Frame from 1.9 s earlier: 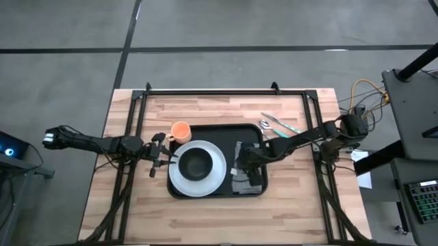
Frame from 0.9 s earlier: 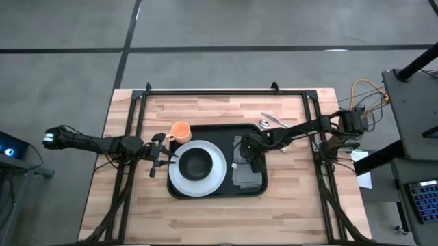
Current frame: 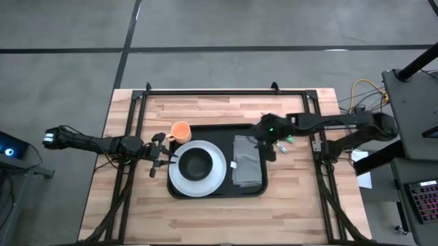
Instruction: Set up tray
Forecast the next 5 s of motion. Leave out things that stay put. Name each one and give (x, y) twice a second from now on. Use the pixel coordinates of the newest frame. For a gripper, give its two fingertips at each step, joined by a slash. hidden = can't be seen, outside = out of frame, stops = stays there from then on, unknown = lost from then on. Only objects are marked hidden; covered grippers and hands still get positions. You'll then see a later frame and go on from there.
robot's right gripper: (254, 147)/(254, 140) (265, 139)/(268, 133) (267, 135)/(270, 130) (267, 137)/(270, 132) (270, 140)/(274, 136) (269, 140)/(272, 136) (271, 143)/(274, 138) (272, 145)/(275, 142) stops

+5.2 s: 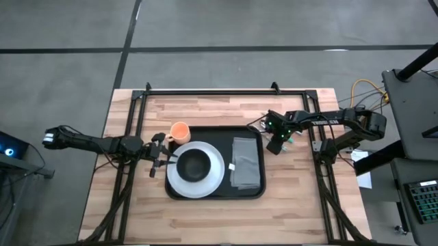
teal-handled fork: (272, 139) (269, 135) (269, 134) (270, 134) (270, 135) (270, 143) (268, 153) (257, 159) (248, 164) stops
robot's right gripper: (273, 143)/(273, 142) (272, 138)/(272, 137) (271, 137)/(271, 137) (272, 138)/(272, 137) (273, 137)/(274, 137) (271, 149)/(271, 149) (270, 155)/(270, 155) (257, 163)/(257, 163) (248, 168)/(249, 168) stops

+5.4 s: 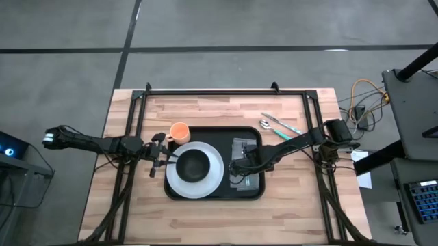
green-handled spoon: (276, 131) (276, 131) (276, 131) (276, 131) (276, 131) (276, 131) (276, 131) (276, 132) (275, 132) (274, 136) (270, 147)
robot's right gripper: (245, 168)/(248, 168) (243, 167)/(246, 166) (244, 156)/(247, 155) (253, 145)/(257, 143) (270, 136)/(274, 133) (276, 133)/(280, 130) (276, 132)/(278, 130) (276, 137)/(278, 135) (275, 133)/(276, 132) (273, 138)/(274, 138) (269, 150)/(270, 149)

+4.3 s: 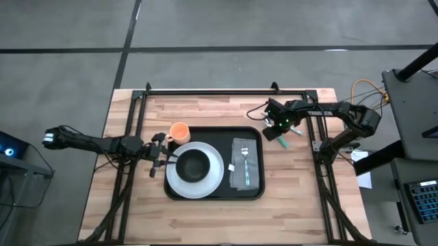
green-handled spoon: (275, 132) (272, 143) (265, 151) (253, 156) (240, 162) (238, 165) stops
robot's right gripper: (275, 135)/(276, 134) (271, 146)/(271, 145) (267, 155)/(268, 154) (252, 156)/(253, 156) (238, 163)/(239, 162) (237, 168)/(238, 168) (235, 168)/(238, 168) (234, 168)/(239, 168) (234, 166)/(239, 166) (239, 162)/(243, 161) (249, 144)/(252, 142)

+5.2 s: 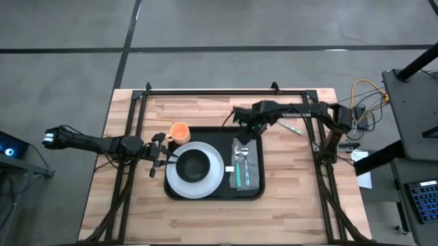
teal-handled knife: (281, 123) (281, 123) (281, 123) (281, 123) (281, 123) (281, 123) (281, 124) (281, 124) (280, 126) (275, 140) (268, 155)
robot's right gripper: (252, 135)/(254, 133) (265, 124)/(267, 122) (276, 123)/(280, 119) (280, 125)/(284, 120) (281, 126)/(284, 123) (281, 125)/(283, 123) (281, 127)/(283, 124) (282, 126)/(282, 126) (281, 127)/(281, 127) (274, 140)/(274, 140) (267, 155)/(268, 155)

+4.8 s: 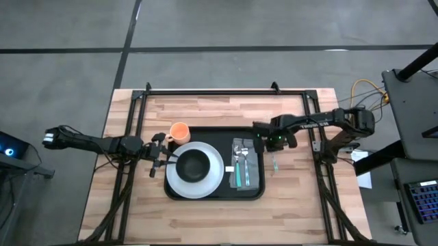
teal-handled knife: (272, 150) (264, 161) (255, 165) stops
robot's right gripper: (271, 151)/(271, 151) (263, 161)/(264, 161) (255, 164)/(255, 164) (254, 168)/(254, 168) (253, 166)/(253, 166) (251, 165)/(251, 165) (251, 164)/(252, 164) (249, 164)/(253, 164) (239, 160)/(244, 159) (229, 157)/(233, 154) (214, 155)/(215, 151)

